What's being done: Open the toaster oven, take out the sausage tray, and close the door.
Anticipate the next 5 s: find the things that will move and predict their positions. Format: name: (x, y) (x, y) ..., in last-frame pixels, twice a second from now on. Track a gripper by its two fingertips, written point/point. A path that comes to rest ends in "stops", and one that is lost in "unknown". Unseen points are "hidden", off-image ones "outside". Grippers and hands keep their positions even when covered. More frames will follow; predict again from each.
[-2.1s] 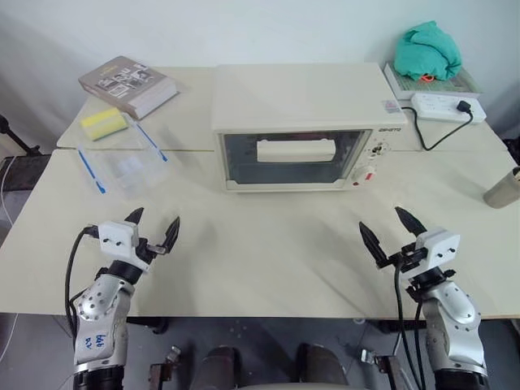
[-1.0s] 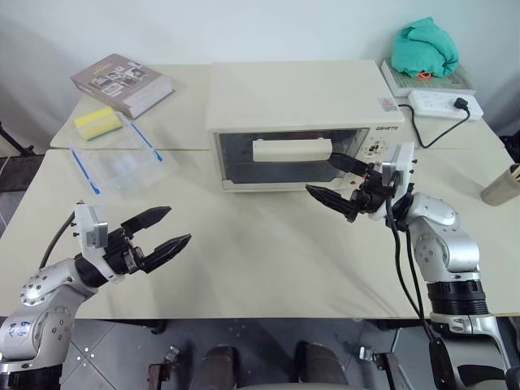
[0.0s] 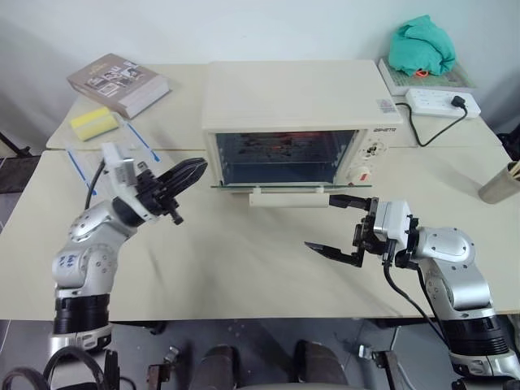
glass oven door with white handle: (283, 188) (288, 205) (285, 217) (281, 219) (280, 219) (276, 219) (272, 219) (274, 219) (281, 219) stops
metal baking tray: (276, 138) (282, 139) (279, 139) (274, 138) (272, 139) (267, 141) (262, 142) (268, 172) (283, 201) (284, 197) (276, 204)
red sausage: (296, 130) (301, 131) (297, 130) (292, 130) (291, 130) (286, 130) (282, 130) (291, 156) (300, 182) (299, 171) (290, 175)
left gripper: (204, 158)/(207, 163) (238, 190)/(240, 193) (237, 210)/(240, 216) (201, 207)/(216, 224) (161, 199)/(190, 224) (169, 196)/(197, 221) (176, 193)/(204, 218) (177, 198)/(202, 222) (179, 200)/(202, 222) (201, 201)/(214, 210) (219, 206)/(224, 213)
right gripper: (304, 242)/(324, 199) (325, 267)/(338, 226) (339, 249)/(362, 211) (292, 179)/(310, 153) (278, 144)/(279, 139) (272, 152)/(272, 148) (266, 160)/(266, 156) (277, 189)/(275, 184) (293, 217)/(292, 213) (294, 214)/(292, 210) (288, 220)/(287, 215)

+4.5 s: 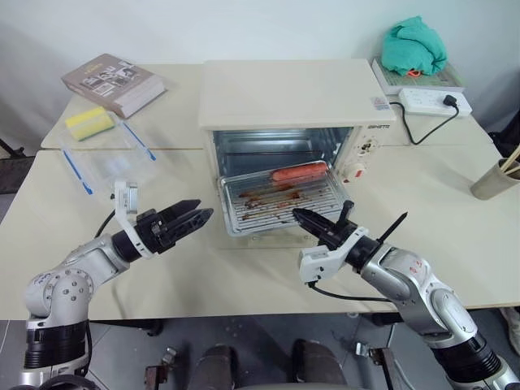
glass oven door with white handle: (281, 219) (281, 219) (281, 219) (281, 219) (281, 219) (281, 219) (281, 215) (281, 208) (284, 189) (287, 170) (289, 159)
metal baking tray: (284, 197) (276, 204) (267, 211) (251, 213) (216, 221) (140, 230) (122, 227) (112, 224) (161, 229) (210, 234) (255, 244)
red sausage: (299, 171) (290, 175) (280, 179) (280, 200) (258, 216) (184, 206) (135, 198) (103, 189) (164, 197) (224, 204) (277, 221)
left gripper: (201, 201)/(214, 210) (219, 206)/(224, 213) (236, 212)/(235, 216) (223, 217)/(222, 221) (192, 230)/(191, 234) (127, 249)/(127, 254) (112, 250)/(113, 255) (104, 248)/(106, 253) (145, 244)/(146, 249) (186, 241)/(186, 246) (226, 243)/(224, 247)
right gripper: (294, 214)/(292, 210) (288, 220)/(287, 215) (282, 226)/(281, 221) (287, 243)/(290, 218) (313, 246)/(318, 216) (363, 227)/(364, 225) (350, 225)/(351, 223) (339, 221)/(340, 219) (349, 235)/(357, 219) (358, 248)/(375, 219) (372, 261)/(394, 225)

